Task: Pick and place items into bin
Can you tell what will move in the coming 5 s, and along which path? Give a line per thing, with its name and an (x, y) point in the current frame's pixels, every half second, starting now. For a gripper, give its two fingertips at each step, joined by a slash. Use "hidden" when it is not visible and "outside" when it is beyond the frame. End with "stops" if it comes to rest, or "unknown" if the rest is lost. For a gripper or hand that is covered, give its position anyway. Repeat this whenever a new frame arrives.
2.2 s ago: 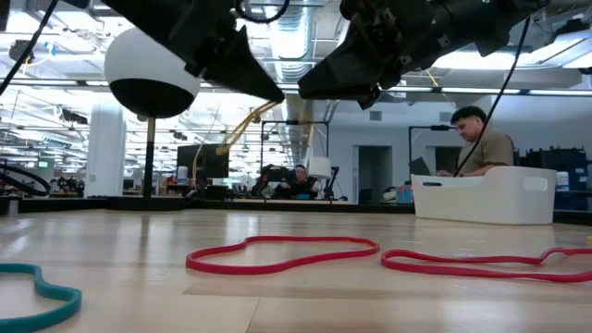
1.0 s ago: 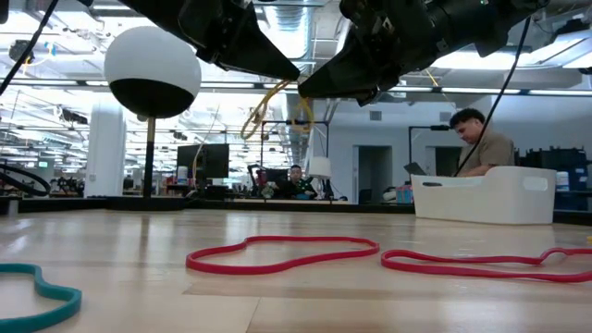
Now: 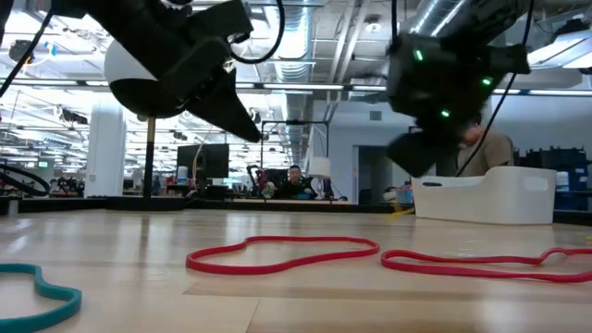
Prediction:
white plastic bin: (484, 196) (484, 196) (484, 196) (471, 197) (459, 197) stops
robot's left gripper: (255, 140)/(258, 141) (264, 168)/(268, 170) (264, 171)/(268, 173) (264, 171)/(268, 173) (264, 171)/(268, 173) (264, 171)/(268, 172) (264, 171)/(267, 173) (265, 172)/(267, 174) (282, 163)/(284, 165) (288, 161)/(289, 163) (288, 161)/(289, 163)
robot's right gripper: (412, 167)/(413, 167) (475, 153)/(475, 153) (493, 158)/(494, 157) (475, 176)/(483, 169) (488, 185)/(495, 177) (448, 159)/(456, 152) (464, 145)/(464, 144) outside outside outside outside

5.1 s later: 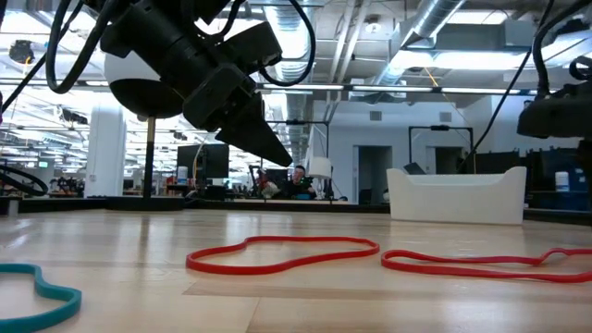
yellow rubber band: (590, 239) (563, 221) (504, 194) (462, 162) (452, 164) (450, 172) hidden hidden hidden hidden hidden
red rubber band: (281, 254) (281, 254) (281, 254) (281, 254) (281, 254) (281, 254) (281, 254) (281, 254) (281, 254) (281, 251) (279, 233)
robot's left gripper: (288, 161)/(289, 163) (288, 161)/(289, 163) (288, 161)/(289, 163) (288, 161)/(289, 163) (288, 161)/(288, 164) (288, 161)/(288, 164) (288, 161)/(288, 164) (280, 164)/(273, 161) (273, 217)/(264, 214) (286, 236)/(281, 237) (269, 251)/(268, 252)
robot's right gripper: outside (563, 235)/(564, 236) (470, 167)/(470, 167) (425, 111)/(425, 111) (440, 128)/(440, 128) (447, 152)/(451, 151) (418, 158)/(425, 156) (389, 134)/(394, 136) (442, 90)/(440, 98) (415, 104)/(414, 108) (390, 122)/(390, 123)

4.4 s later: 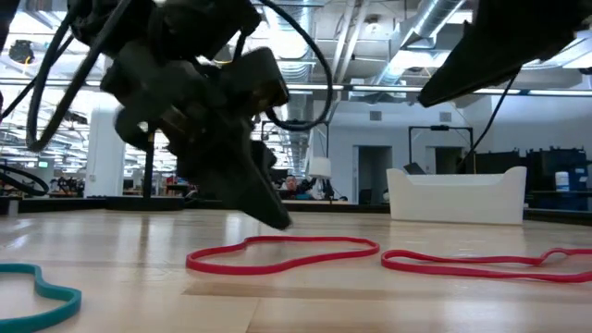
red rubber band: (281, 254) (279, 236) (277, 218) (277, 206) (280, 205) (283, 202) (287, 197) (290, 194) (333, 177) (383, 166) (400, 179)
robot's left gripper: (284, 226)/(278, 225) (274, 248)/(270, 251) (277, 197)/(277, 197) (282, 151)/(282, 151) (283, 149)/(283, 149) (291, 141)/(291, 141) (298, 132)/(298, 132) (291, 141)/(291, 141) (290, 142)/(291, 141) (286, 146)/(287, 145) (280, 152)/(280, 153)
robot's right gripper: (423, 101)/(422, 106) (392, 117)/(392, 118) (370, 131)/(373, 133) (306, 100)/(309, 104) (295, 153)/(298, 154) (295, 154)/(298, 156) (296, 155)/(298, 156) (297, 155)/(297, 156) (356, 124)/(356, 124) (385, 109)/(385, 109) (451, 190)/(452, 190)

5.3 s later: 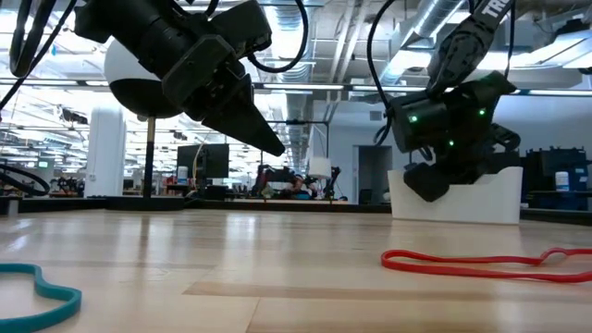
red rubber band: (496, 265) (496, 265) (496, 265) (496, 265) (496, 265) (495, 264) (493, 262) (508, 235) (454, 171) (437, 163) (469, 176)
robot's right gripper: (454, 195)/(460, 192) (440, 186)/(450, 180) (403, 116)/(411, 114) (517, 159)/(497, 159) (559, 244)/(532, 235) (574, 269)/(545, 259) (569, 283)/(556, 278) (536, 195)/(535, 194) (456, 114)/(456, 114) (436, 121)/(436, 121) (481, 162)/(481, 162)

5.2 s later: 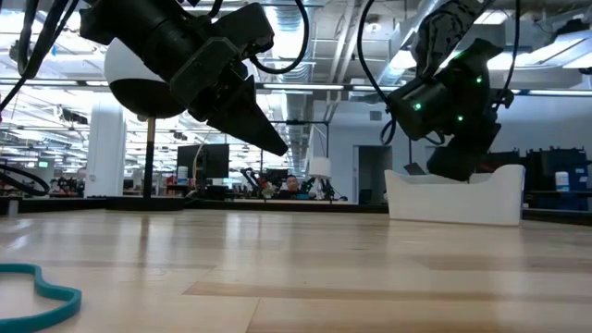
teal rubber band: (28, 298) (28, 298) (28, 298) (28, 298) (28, 298) (28, 298) (28, 298) (28, 298) (28, 298) (71, 255) (188, 176)
robot's left gripper: (284, 151)/(284, 151) (284, 151)/(284, 151) (256, 125)/(256, 124) (147, 23)/(137, 10) (49, 170)/(29, 163) outside outside (4, 265)/outside outside outside (261, 108)/(261, 108)
robot's right gripper: (476, 165)/(477, 163) (471, 170)/(475, 164) (438, 109)/(439, 106) outside outside (426, 30)/(418, 38) (444, 96)/(435, 103) (447, 39)/(436, 50) (451, 62)/(440, 71) (451, 61)/(440, 70) (480, 59)/(467, 70)

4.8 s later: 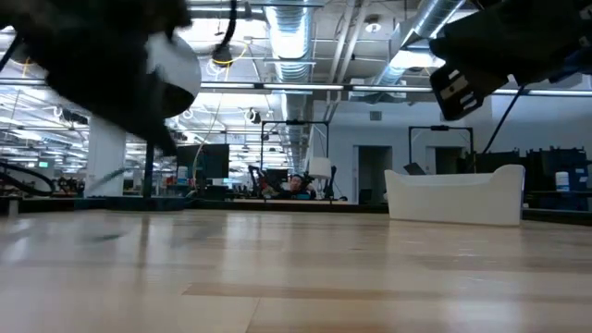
teal rubber band: (135, 191) (268, 155) (401, 120) hidden hidden hidden hidden hidden hidden hidden hidden
robot's left gripper: (177, 168)/(177, 168) (341, 55)/(341, 55) (410, 94)/(411, 94) (441, 131)/(444, 132) (424, 129)/(434, 132) outside outside outside outside outside outside
robot's right gripper: (447, 36)/(436, 47) (505, 101)/(491, 111) (508, 117)/(494, 126) (517, 144)/(502, 151) (515, 165)/(503, 172) (491, 166)/(481, 174) (427, 138)/(424, 147) (428, 63)/(423, 75) outside outside outside

